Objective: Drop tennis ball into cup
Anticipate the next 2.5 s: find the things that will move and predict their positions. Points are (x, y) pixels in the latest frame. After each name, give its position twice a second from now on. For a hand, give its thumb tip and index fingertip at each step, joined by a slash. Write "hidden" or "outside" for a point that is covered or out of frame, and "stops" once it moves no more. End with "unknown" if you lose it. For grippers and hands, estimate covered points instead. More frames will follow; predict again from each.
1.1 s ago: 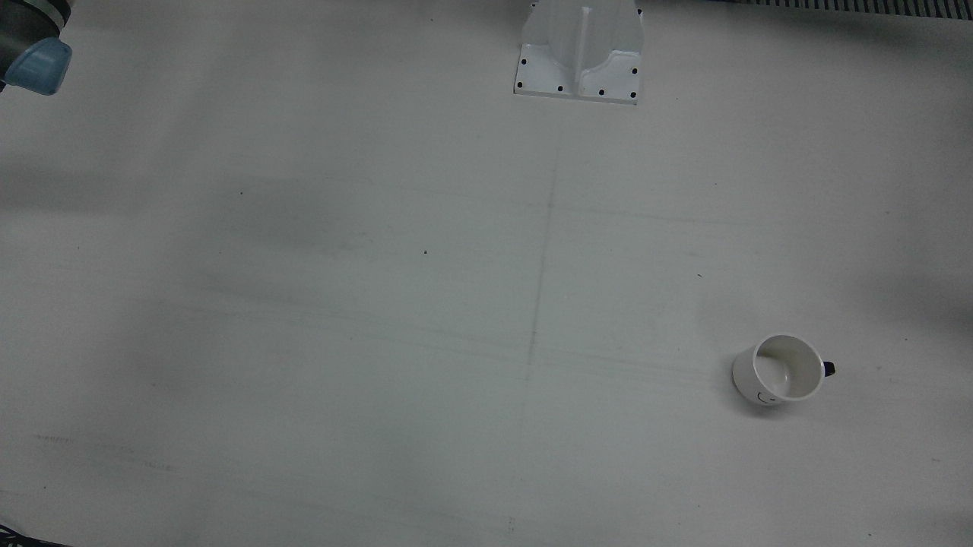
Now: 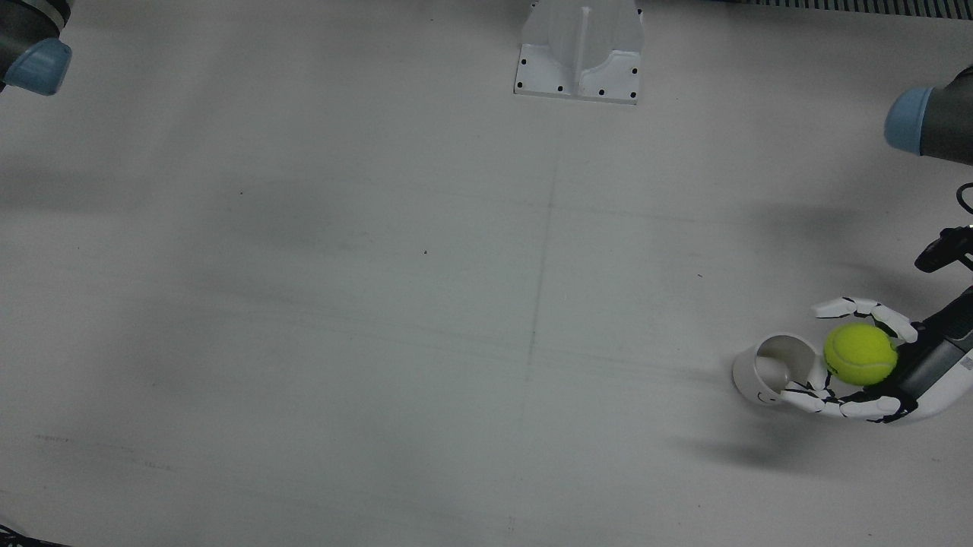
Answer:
yellow tennis ball: (861, 354) (857, 354) (843, 359) (802, 367) (774, 373) (775, 374)
robot hand: (815, 311)/(781, 395) (815, 320)/(778, 405) (803, 313)/(800, 448) (811, 315)/(806, 459) (818, 318)/(807, 462) outside

